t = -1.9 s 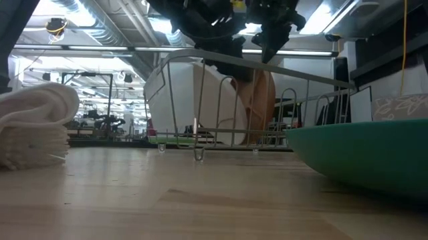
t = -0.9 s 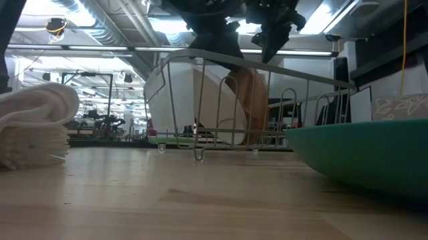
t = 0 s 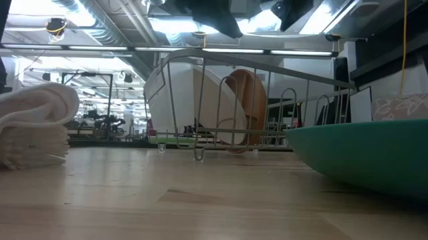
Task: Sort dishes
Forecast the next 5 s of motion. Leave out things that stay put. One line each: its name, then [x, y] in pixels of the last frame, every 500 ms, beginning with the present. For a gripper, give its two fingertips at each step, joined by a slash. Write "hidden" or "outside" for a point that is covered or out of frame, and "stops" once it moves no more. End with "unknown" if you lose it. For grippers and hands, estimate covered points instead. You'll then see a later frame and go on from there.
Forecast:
white plate: [214, 103] [214, 103] [214, 103] [214, 103] [216, 104] [225, 107] [230, 109] stops
robot's left gripper: [241, 37]/[236, 38] [225, 39]/[218, 36] [218, 42]/[212, 40] [197, 61]/[192, 60] [195, 69]/[190, 70] [218, 62]/[216, 64] [234, 53]/[234, 55] [224, 57]/[222, 58] [221, 46]/[218, 43] [237, 27]/[232, 18] [311, 27]/[310, 6]
robot's right gripper: [283, 27]/[283, 28] [287, 46]/[286, 46] [275, 85]/[275, 85] [259, 84]/[259, 84] [259, 86]/[259, 86] [259, 86]/[259, 86] [265, 87]/[265, 87] [288, 58]/[288, 58] [330, 41]/[329, 41] outside outside

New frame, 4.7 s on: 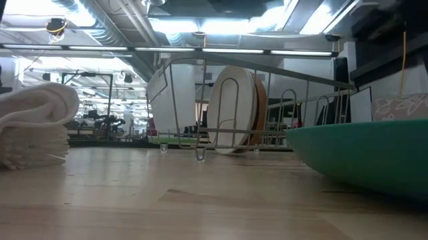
large green bowl: [381, 159] [381, 159] [381, 159] [372, 159] [363, 159] [358, 159] stops
robot's left gripper: [264, 16]/[260, 2] [334, 61]/[333, 45] [358, 97]/[357, 95] [306, 141]/[288, 150] [326, 109]/[306, 112] [339, 88]/[330, 91] [317, 105]/[301, 112] stops

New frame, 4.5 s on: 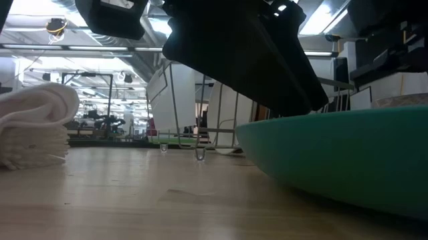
peach plate: hidden hidden hidden [358, 119] hidden [384, 117] [380, 102] hidden hidden hidden hidden
robot's left gripper: [317, 105]/[300, 113] [317, 105]/[300, 113] [317, 103]/[300, 111] [317, 103]/[301, 111] [318, 102]/[301, 110] [318, 103]/[301, 111] [318, 103]/[301, 111] [305, 113]/[284, 122] [305, 113]/[284, 123] stops

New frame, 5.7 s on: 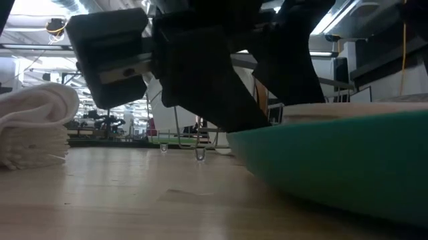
white plate: [231, 110] hidden hidden [231, 110] [231, 110] [231, 110] [231, 110] [230, 110] [223, 109] stops
peach plate: [366, 121] hidden hidden [353, 16] [327, 7] [291, 36] [281, 70] [275, 87] [276, 98] [276, 97] [277, 94]
large green bowl: [353, 163] [343, 159] [338, 156] stops
robot's left gripper: [313, 142]/[272, 167] [304, 153]/[298, 157] [304, 134]/[303, 134] outside outside outside [296, 33]/[296, 33] [291, 47]/[291, 47] [297, 59]/[297, 59] stops
robot's right gripper: outside outside outside outside outside outside [358, 57]/[355, 49] [348, 94]/[345, 87] [348, 96]/[345, 90] [349, 89]/[347, 82] [351, 59]/[351, 53]

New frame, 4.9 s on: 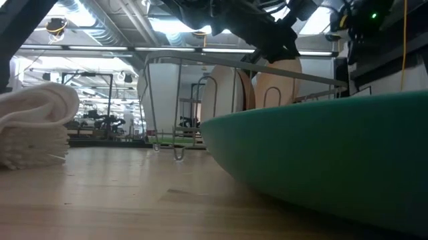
orange divided plate: [237, 111] [237, 111] [235, 111] [235, 111] [235, 111] [235, 111] [235, 111] [235, 111] [235, 111] [230, 112] [229, 112]
peach plate: [278, 93] [275, 98] [276, 97] [280, 90] [274, 73] [270, 85] [270, 86] [272, 86] [273, 87] [269, 93] [272, 93]
robot's left gripper: [297, 55]/[297, 55] [296, 61]/[296, 61] [298, 60]/[298, 60] [300, 49]/[300, 48] [295, 34]/[295, 34] [290, 48]/[290, 48] [292, 49]/[292, 49] [292, 49]/[292, 49] [291, 53]/[291, 53] [288, 58]/[289, 57] [283, 63]/[290, 57]
robot's right gripper: [350, 63]/[350, 56] [341, 61]/[339, 57] [324, 72]/[321, 69] [335, 61]/[334, 56] [342, 60]/[341, 55] [341, 60]/[340, 55] [341, 60]/[339, 56] [340, 61]/[338, 57] [340, 61]/[339, 57] [341, 61]/[339, 57] [338, 61]/[335, 59]

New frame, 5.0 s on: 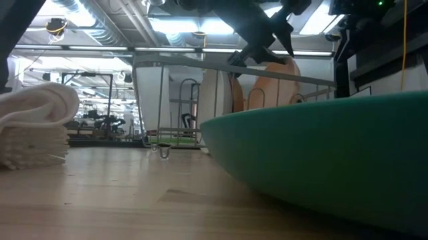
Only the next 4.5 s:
peach plate: [272, 93] [266, 95] [266, 95] [265, 95] [263, 96] [259, 105] [259, 105] [259, 105] [258, 110] [259, 110]
robot's left gripper: [283, 63]/[290, 57] [280, 64]/[287, 58] [279, 64]/[286, 58] [278, 65]/[285, 60] [277, 65]/[285, 61] [271, 76]/[279, 74] [274, 76]/[282, 75] [274, 77]/[282, 76] [273, 79]/[280, 79] [271, 79]/[287, 78]
robot's right gripper: [338, 61]/[335, 59] [339, 62]/[335, 59] [337, 62]/[329, 63] [312, 64]/[305, 67] [297, 71]/[293, 75] stops

